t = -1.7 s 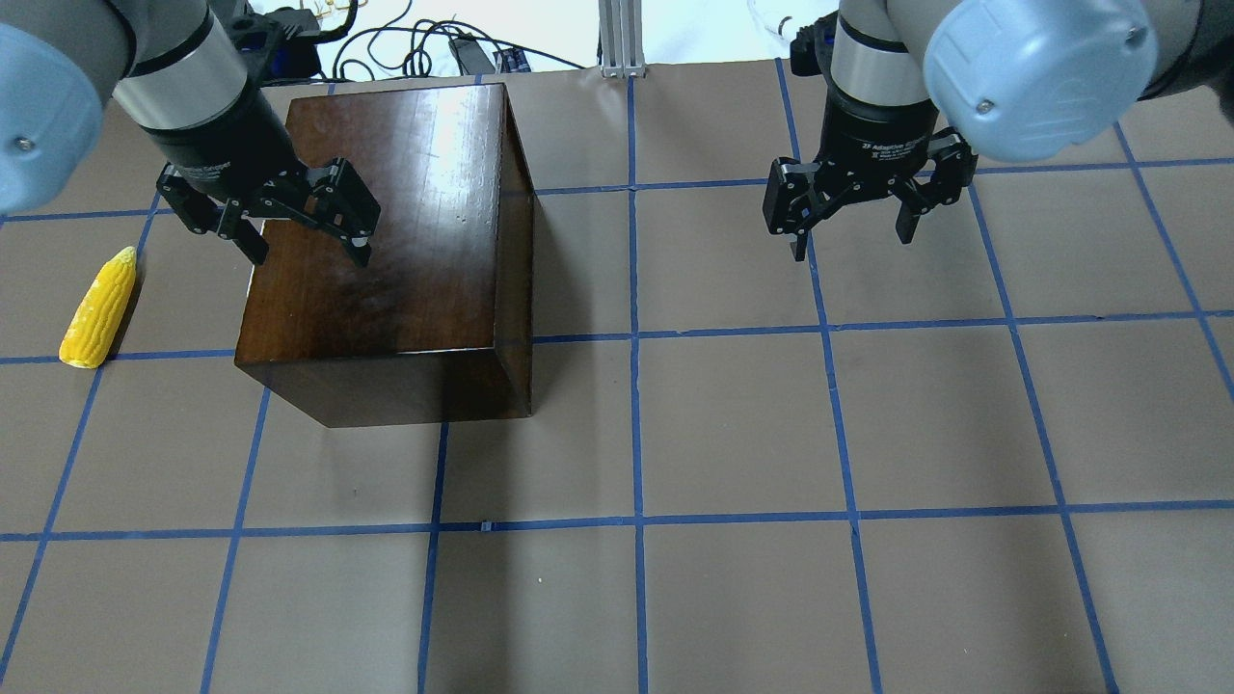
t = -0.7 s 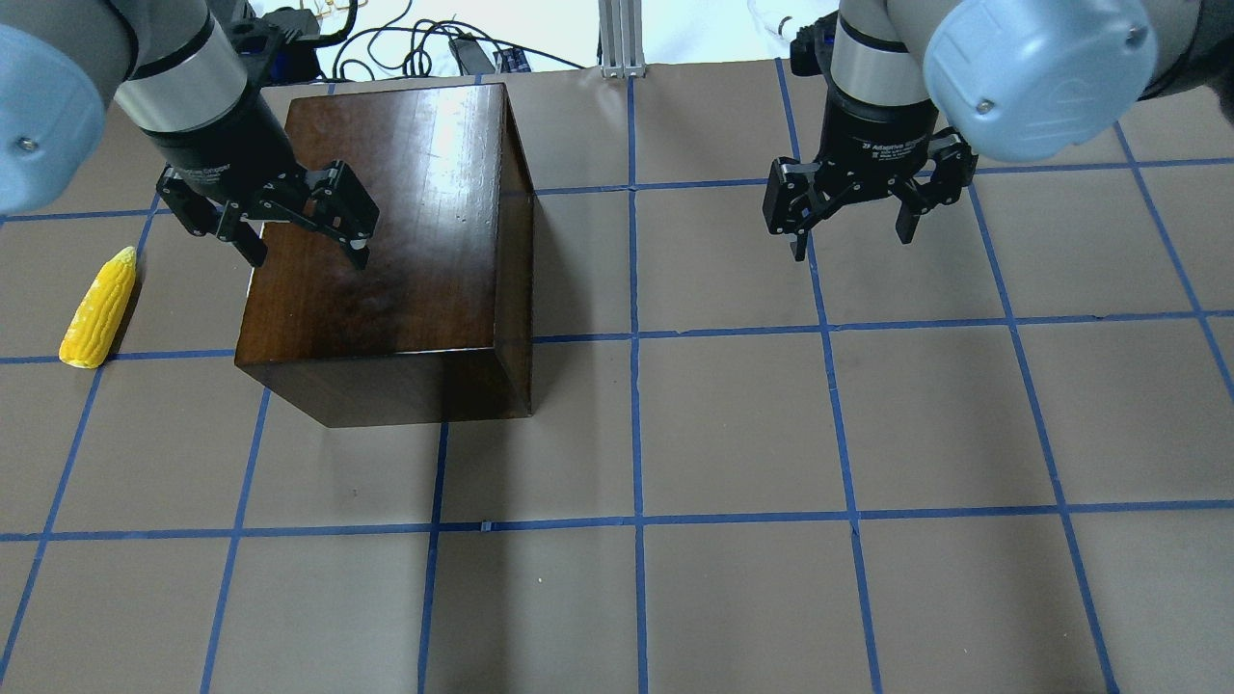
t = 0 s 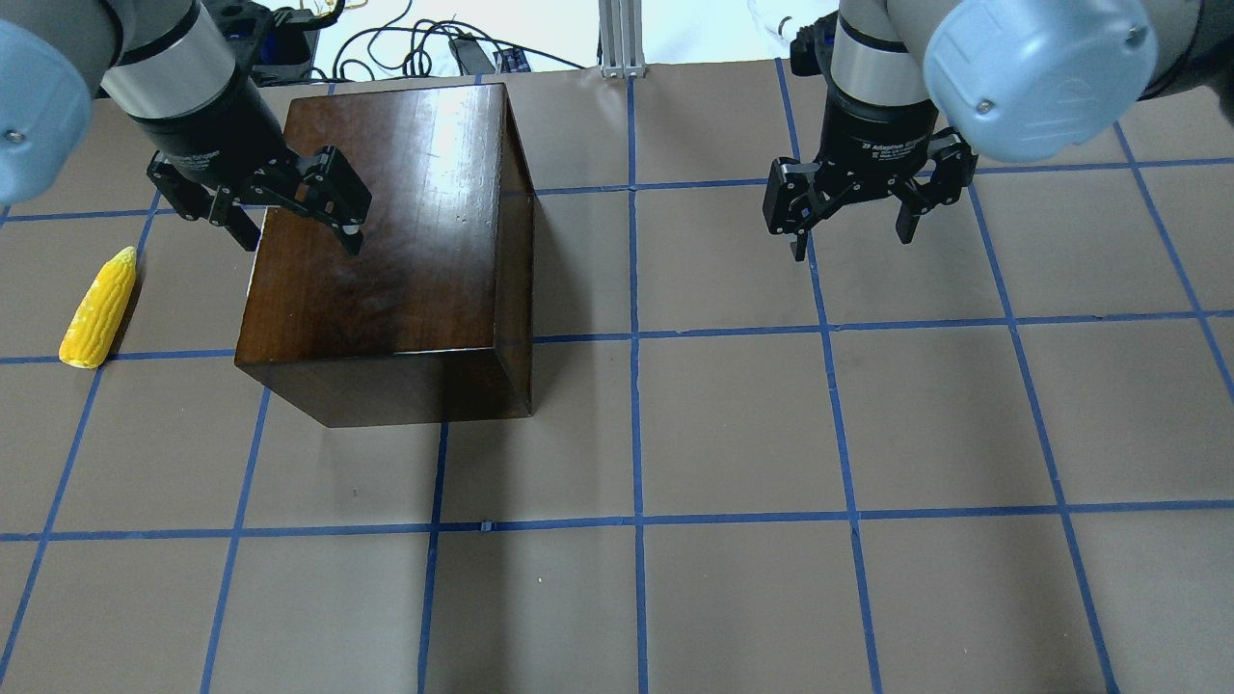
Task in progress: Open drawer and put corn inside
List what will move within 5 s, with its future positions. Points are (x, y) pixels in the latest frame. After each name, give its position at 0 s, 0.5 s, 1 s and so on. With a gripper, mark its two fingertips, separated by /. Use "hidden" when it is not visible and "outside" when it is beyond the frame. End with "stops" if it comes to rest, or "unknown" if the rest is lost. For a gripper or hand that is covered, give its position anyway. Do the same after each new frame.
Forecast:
robot's left gripper: (261, 244)/(354, 246) (195, 227)/(288, 222) (84, 230)/(171, 224) (62, 242)/(133, 240) (122, 245)/(180, 239) (157, 252)/(208, 240) (191, 258)/(238, 240) (216, 264)/(258, 243) (234, 265)/(274, 243) (243, 271)/(281, 250) (249, 277)/(287, 255)

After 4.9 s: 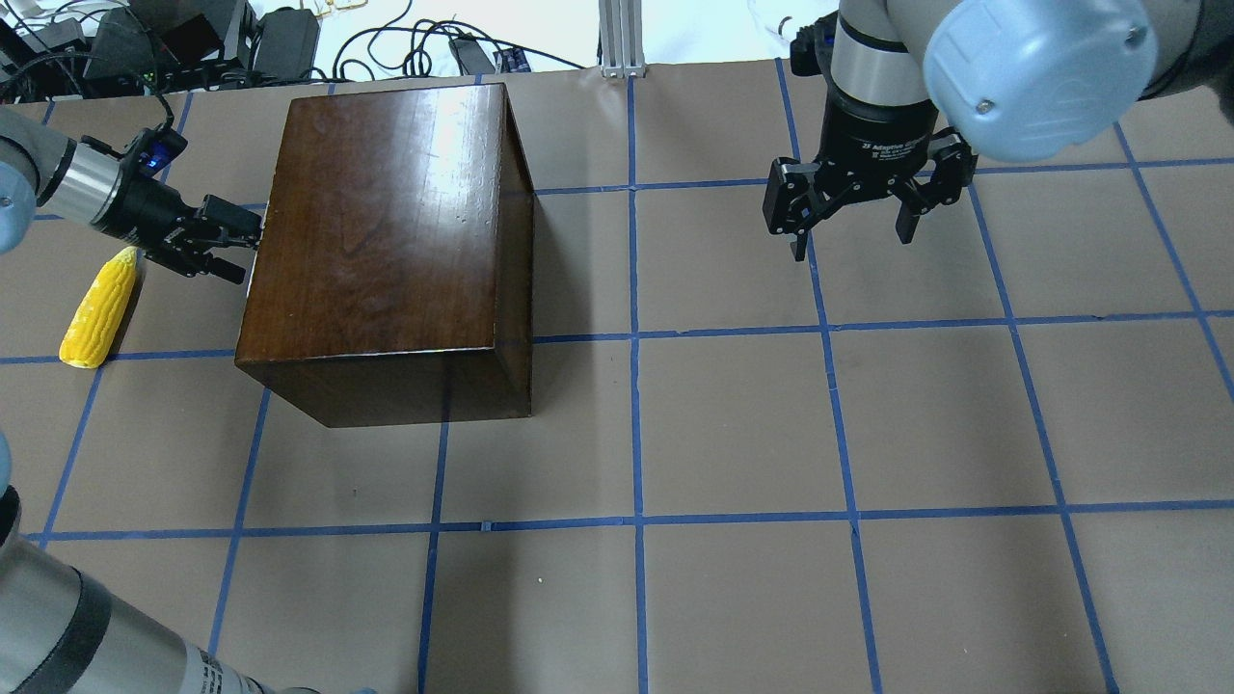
wooden drawer with dark front: hidden hidden (328, 253) (318, 253) (308, 254) (298, 254) (292, 255) (287, 256) (284, 256) (276, 256) (266, 257)
robot's left gripper: (249, 277)/(286, 255) (247, 278)/(285, 256) (241, 276)/(278, 255) (226, 279)/(266, 260) (215, 281)/(257, 263) (207, 282)/(249, 264) (201, 283)/(243, 265) (195, 277)/(237, 259) (191, 275)/(233, 258) (188, 274)/(231, 257) (172, 277)/(214, 260)

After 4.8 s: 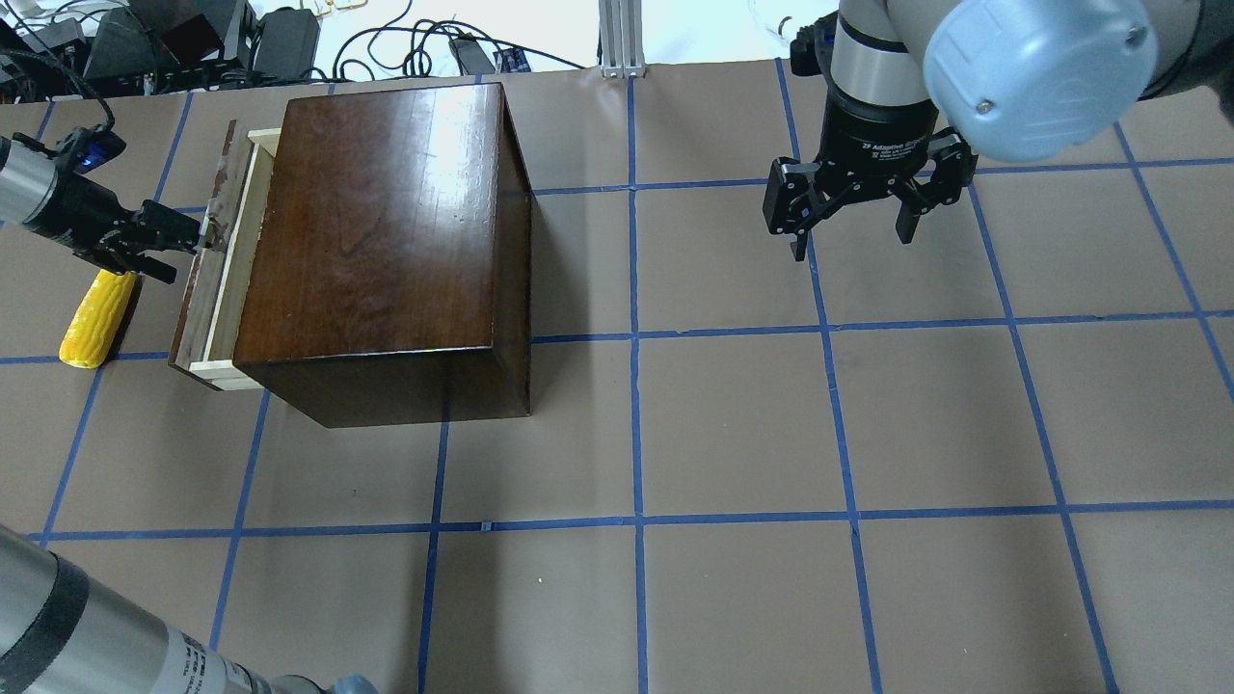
wooden drawer with dark front: (272, 256) (259, 258) (249, 258) (239, 260) (235, 260) (228, 260) (221, 261) stops
robot's left gripper: (178, 277)/(221, 260) (161, 271)/(204, 253) (147, 271)/(191, 255) (139, 271)/(184, 258) (134, 271)/(179, 258) (121, 265)/(168, 253) (104, 268)/(153, 256) (50, 259)/(105, 249) (14, 261)/(76, 258) (30, 284)/(90, 289) (60, 307)/(116, 311)

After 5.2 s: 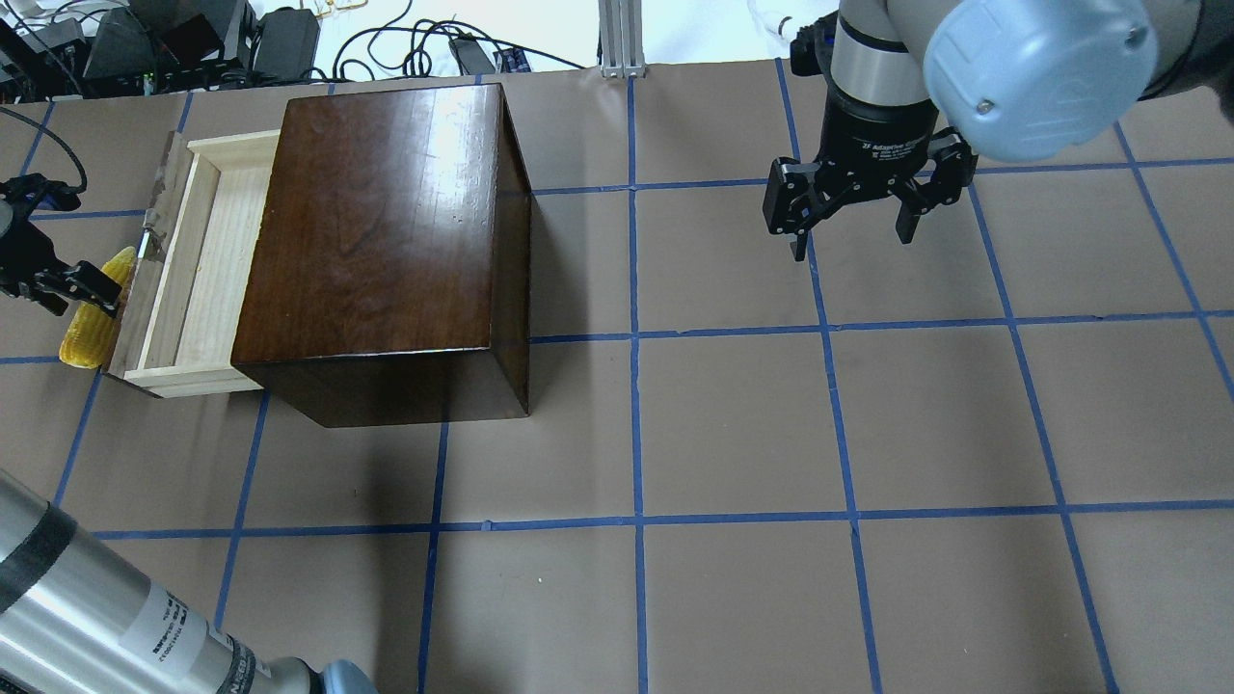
yellow corn cob: (100, 308) (98, 307) (79, 291) (53, 251) (46, 203) (61, 154) (135, 156) (183, 204) (213, 235) (219, 244) (225, 253)
robot's left gripper: (67, 311)/(122, 316) (82, 318)/(126, 321) (80, 305)/(96, 306) (45, 263)/(63, 265) (34, 214)/(52, 216) (62, 166)/(83, 167) (162, 182)/(182, 181) (201, 228)/(220, 226) (214, 251)/(232, 249) (209, 254)/(246, 250) (182, 242)/(249, 235)

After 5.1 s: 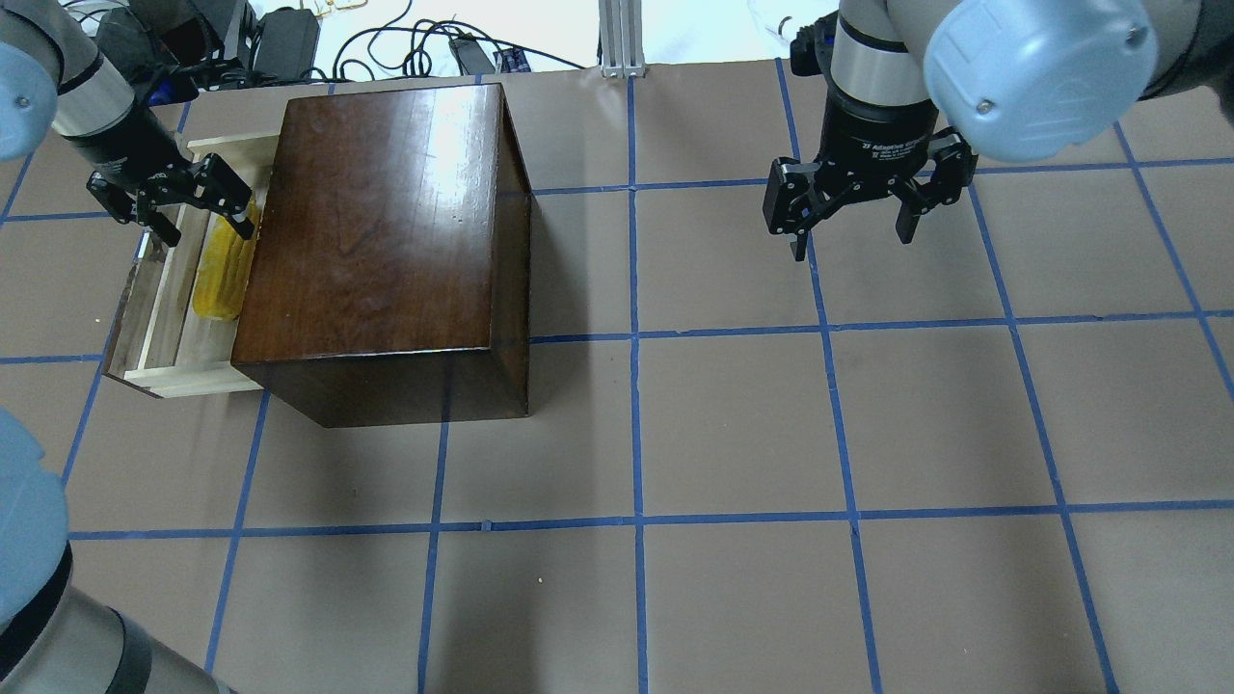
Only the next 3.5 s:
robot's left gripper: (178, 238)/(247, 231) (142, 194)/(217, 188) (184, 161)/(266, 159) (248, 165)/(331, 167) (281, 204)/(368, 205) (297, 226)/(386, 227) (295, 249)/(386, 251) (295, 253)/(385, 255)

